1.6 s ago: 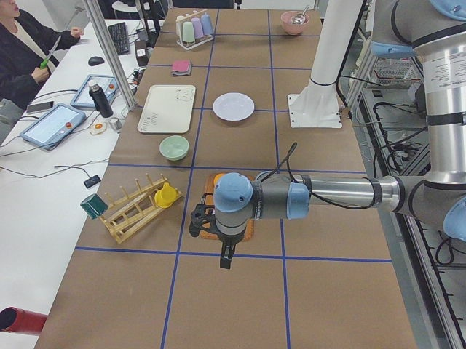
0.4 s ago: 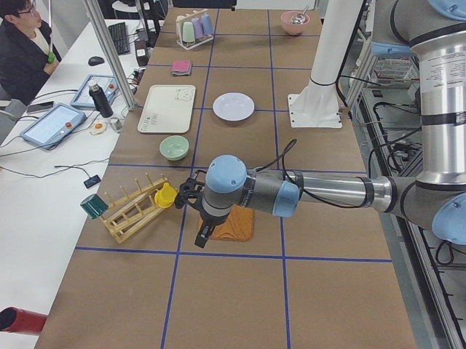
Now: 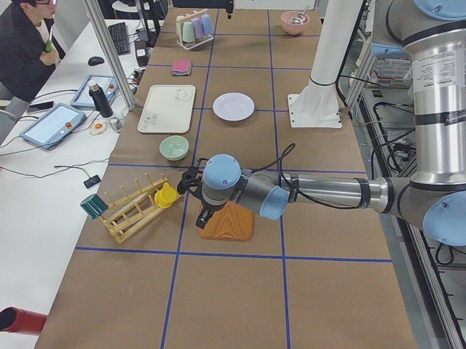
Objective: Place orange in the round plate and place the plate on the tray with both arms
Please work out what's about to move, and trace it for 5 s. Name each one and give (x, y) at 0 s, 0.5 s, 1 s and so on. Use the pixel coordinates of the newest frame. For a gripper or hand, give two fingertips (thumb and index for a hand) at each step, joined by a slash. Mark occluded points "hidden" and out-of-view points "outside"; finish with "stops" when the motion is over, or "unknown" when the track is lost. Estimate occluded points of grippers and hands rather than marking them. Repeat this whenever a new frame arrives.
orange: hidden hidden (223, 182) (222, 183) (221, 178) (219, 154) (223, 118) (229, 104) (232, 104) stops
green-handled reacher stick: (51, 31) (45, 28) (39, 26) (46, 27) (55, 29) stops
hand on the left: (51, 52)/(56, 55) (42, 54)/(47, 58) (33, 57)/(38, 60) (38, 60)/(43, 64) (48, 63)/(53, 67) (54, 64)/(59, 68) (58, 66)/(64, 70) stops
hand on the right: outside outside (45, 21)/(48, 18) (53, 22)/(56, 19) (60, 21)/(64, 16) (57, 11)/(61, 6) stops
robot's left gripper: (204, 221)/(217, 199) (213, 204)/(221, 185) (217, 188)/(223, 171) (219, 189)/(225, 172) (220, 192)/(225, 178) (218, 168)/(222, 154) (224, 120)/(225, 110) (230, 111)/(230, 102) (234, 111)/(234, 102) (233, 111)/(233, 100) (228, 113)/(231, 102)
robot's right gripper: (230, 22)/(229, 16) (230, 27)/(229, 21) (230, 27)/(229, 21) (230, 27)/(229, 21) (230, 27)/(229, 21) (229, 28)/(228, 22) (229, 33)/(226, 28) (229, 39)/(227, 35) (229, 41)/(227, 37) (229, 41)/(226, 38) (226, 44)/(226, 42)

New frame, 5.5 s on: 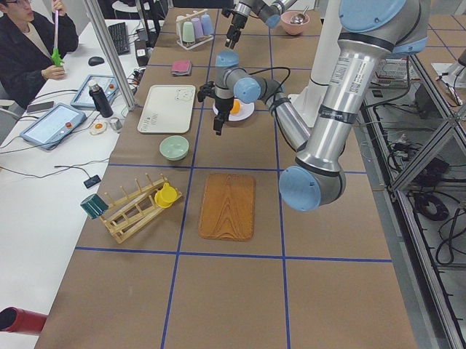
orange: (233, 107) (233, 107) (233, 107) (233, 107) (233, 107) (229, 107) (225, 107) (221, 106) (216, 104) (211, 102) (194, 101)
white round plate: (234, 107) (234, 107) (234, 107) (234, 107) (234, 107) (231, 107) (228, 108) (225, 106) (221, 103) (217, 101) (199, 100)
robot's left gripper: (218, 136)/(226, 124) (201, 179)/(213, 164) (192, 229)/(206, 207) (196, 239)/(209, 215) (199, 240)/(211, 216) (199, 240)/(211, 216) (198, 239)/(211, 215) stops
robot's right gripper: (228, 50)/(232, 52) (238, 62)/(244, 67) (249, 70)/(254, 76) (250, 85)/(257, 91) (243, 91)/(250, 96) (237, 95)/(243, 100) (238, 100)/(239, 101) (237, 100)/(239, 102) (234, 97)/(235, 98) (227, 89)/(228, 89) (215, 81)/(215, 81)

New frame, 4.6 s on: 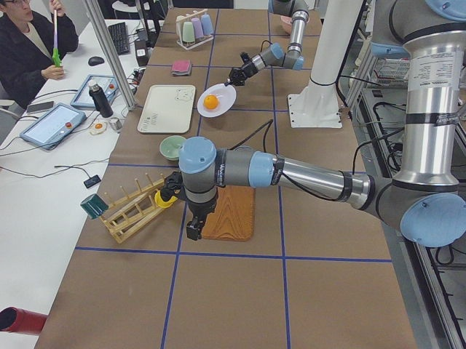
orange: (210, 102) (189, 101) (168, 101) (159, 103) (162, 103) stops
white round plate: (216, 100) (194, 100) (172, 100) (163, 102) (166, 105) stops
hand on the left: (59, 67)/(64, 71) (59, 67)/(64, 71) (59, 67)/(64, 71) (59, 67)/(64, 71) (59, 67)/(64, 71) (57, 66)/(63, 69) (53, 64)/(60, 66) (48, 63)/(56, 63) stops
robot's left gripper: (198, 237)/(211, 213) (199, 236)/(211, 212) (202, 237)/(214, 213) (202, 235)/(214, 211) (204, 236)/(215, 212) (212, 244)/(223, 219) (216, 243)/(224, 217) (219, 238)/(220, 212) (221, 241)/(221, 214) (225, 243)/(224, 216) (227, 244)/(226, 218)
robot's right gripper: (226, 87)/(226, 88) (210, 80)/(211, 81) (186, 86)/(186, 87) (178, 91)/(178, 91) (183, 90)/(189, 94) (196, 81)/(205, 79) (203, 54)/(208, 47) (212, 28)/(212, 20) (227, 10)/(226, 3) (239, 4)/outside (240, 4)/outside

